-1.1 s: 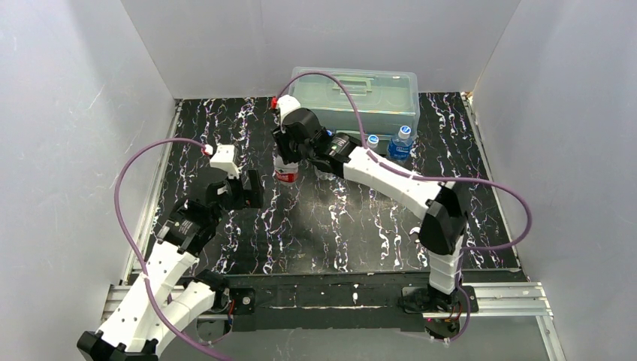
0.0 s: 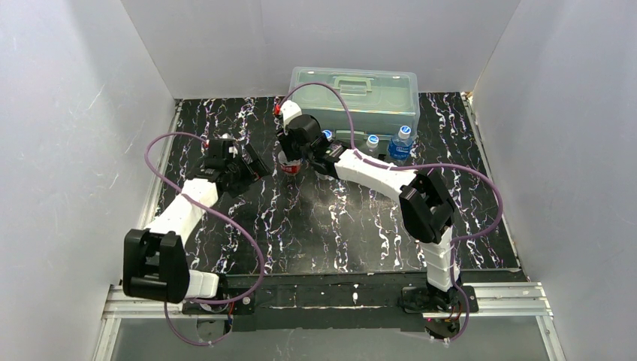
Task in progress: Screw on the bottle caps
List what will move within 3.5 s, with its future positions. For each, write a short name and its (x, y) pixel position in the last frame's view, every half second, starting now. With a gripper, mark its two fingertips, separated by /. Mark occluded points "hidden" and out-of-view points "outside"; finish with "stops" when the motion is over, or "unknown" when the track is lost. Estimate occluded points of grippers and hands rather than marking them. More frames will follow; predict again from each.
robot's left gripper: (248, 187)/(270, 171) (253, 182)/(273, 165) (254, 181)/(275, 164) (255, 180)/(275, 163) (255, 180)/(275, 163) (253, 178)/(275, 162) (256, 165)/(283, 160) (270, 157)/(300, 164)
robot's right gripper: (284, 147)/(293, 142) (280, 149)/(297, 139) (280, 151)/(299, 139) (280, 147)/(300, 135) (278, 143)/(300, 130) (278, 132)/(301, 119) (292, 125)/(320, 113) (334, 140)/(363, 133)

